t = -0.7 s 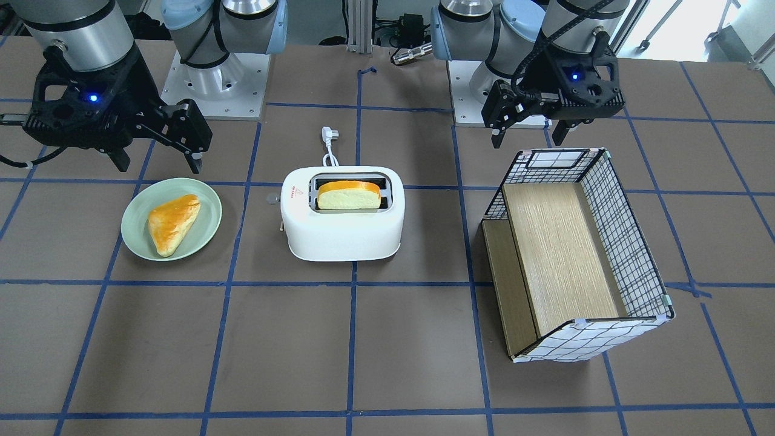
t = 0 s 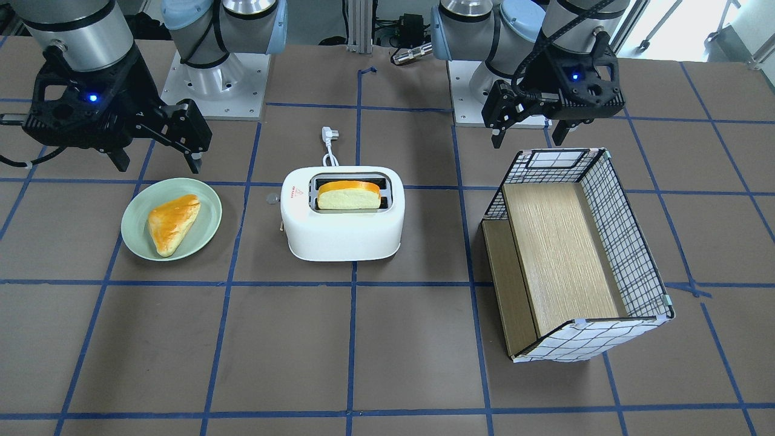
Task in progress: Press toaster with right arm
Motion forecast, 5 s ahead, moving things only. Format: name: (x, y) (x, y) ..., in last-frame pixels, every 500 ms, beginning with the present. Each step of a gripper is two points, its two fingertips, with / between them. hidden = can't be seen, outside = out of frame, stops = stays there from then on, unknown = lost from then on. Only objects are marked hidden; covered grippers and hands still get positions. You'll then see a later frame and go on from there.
robot's right gripper: (196, 171)/(130, 168) (196, 172)/(141, 171) (210, 171)/(207, 171) (236, 164)/(236, 165) (259, 168)/(259, 168) (269, 174)/(269, 175) (271, 186)/(271, 186) (274, 194)/(274, 194) (276, 206)/(276, 206) (277, 211)/(277, 211) (265, 212)/(265, 212)

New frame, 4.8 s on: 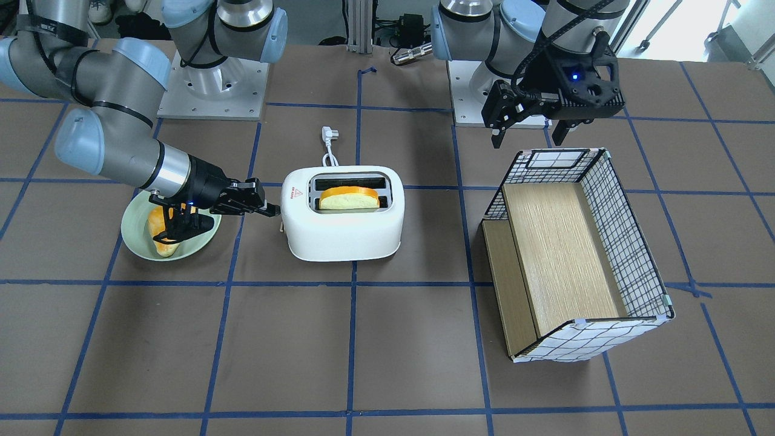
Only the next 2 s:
robot's right gripper: (273, 212)/(273, 212) (248, 206)/(248, 206) (188, 182)/(188, 182) (158, 158)/(158, 158) (170, 173)/(151, 172)

